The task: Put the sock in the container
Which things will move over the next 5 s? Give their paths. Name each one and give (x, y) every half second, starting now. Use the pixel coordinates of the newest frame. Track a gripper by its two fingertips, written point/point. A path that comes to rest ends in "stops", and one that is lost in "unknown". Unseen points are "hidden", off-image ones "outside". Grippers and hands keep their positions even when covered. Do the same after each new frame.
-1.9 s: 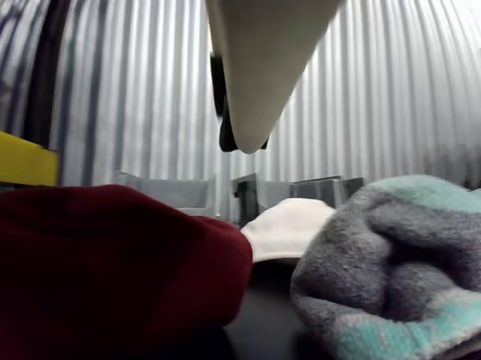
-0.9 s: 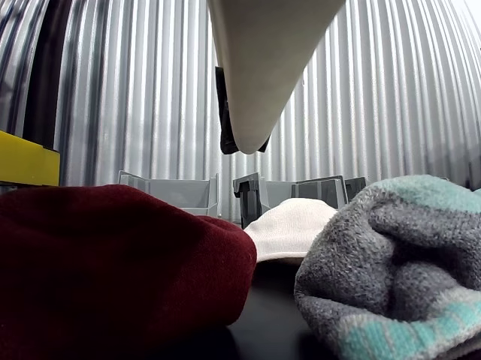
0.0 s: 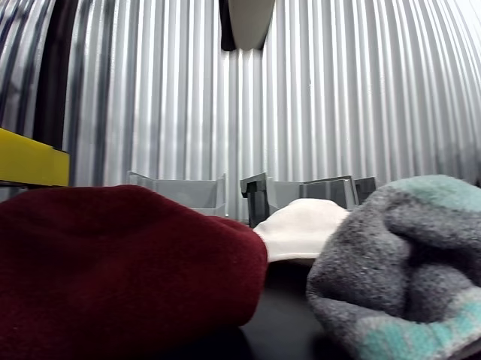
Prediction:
dark red sock: (117, 270) (128, 270) (129, 270) (129, 270) (129, 270) (129, 270) (129, 270) (145, 271) (197, 273) (281, 274) (279, 274)
white robot gripper: (247, 49)/(233, 49) outside outside outside outside outside (247, 2)/(233, 2) (247, 6)/(234, 6) (247, 34)/(237, 33) (247, 66)/(236, 66) (247, 82)/(236, 82)

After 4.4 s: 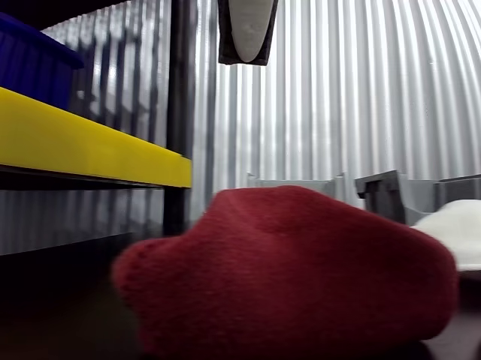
dark red sock: (282, 274) (280, 274) (277, 274) (267, 274) (251, 274) (241, 274) (240, 274) (240, 274) (230, 274) stops
white robot gripper: (247, 63)/(236, 63) (247, 79)/(236, 79) (247, 95)/(235, 95) (247, 110)/(235, 110) (247, 123)/(235, 123) (247, 130)/(236, 130) (248, 130)/(232, 131) (248, 130)/(225, 127) (248, 157)/(225, 155) (249, 181)/(224, 177) (250, 222)/(224, 201)

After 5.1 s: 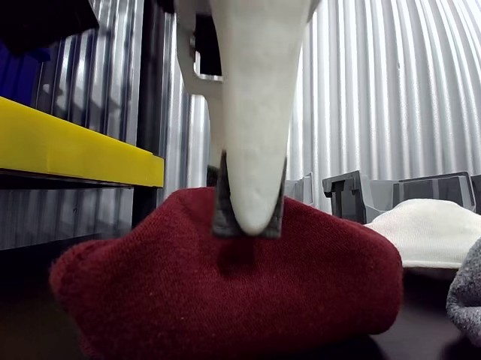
dark red sock: (226, 274) (226, 276) (244, 279) (246, 195) (249, 111) (250, 74) (247, 105) (245, 104) (243, 119) (244, 128) (244, 142)
white robot gripper: (250, 236)/(225, 209) (252, 286)/(227, 232) (252, 286)/(232, 250) (249, 199)/(231, 175) (247, 112)/(231, 100) (245, 73)/(233, 66) (243, 103)/(234, 98) (241, 100)/(234, 95) (240, 115)/(234, 109) (241, 123)/(234, 117) (241, 138)/(234, 131)

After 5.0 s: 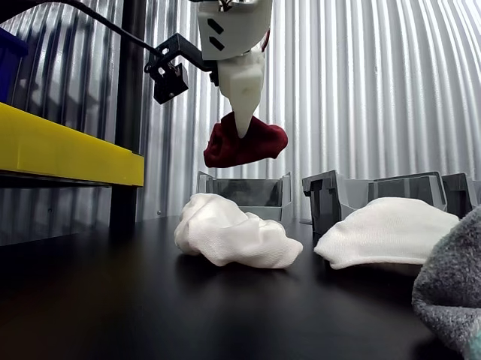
dark red sock: (244, 142) (243, 143) (243, 146) (234, 192) (234, 195) (237, 195) (239, 195) (232, 195) (213, 196) (207, 196) (207, 196)
white robot gripper: (241, 138)/(234, 131) (240, 140)/(234, 130) (240, 141)/(232, 119) (240, 144)/(232, 119) (242, 127)/(235, 123) (243, 83)/(236, 83) (245, 35)/(237, 34) (247, 49)/(237, 48) (249, 115)/(235, 115) (249, 143)/(234, 144) (249, 157)/(234, 158)

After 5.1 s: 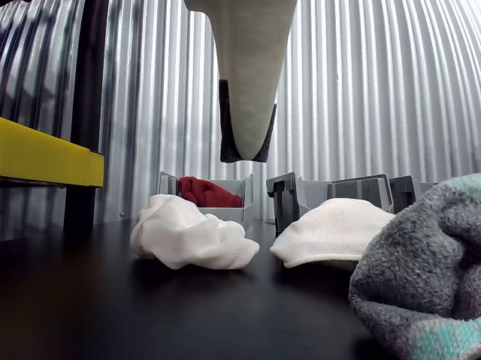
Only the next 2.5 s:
white robot gripper: (249, 160)/(234, 161) (249, 160)/(234, 161) (249, 160)/(234, 161) (249, 160)/(234, 161) (248, 144)/(234, 145) (248, 133)/(234, 133)

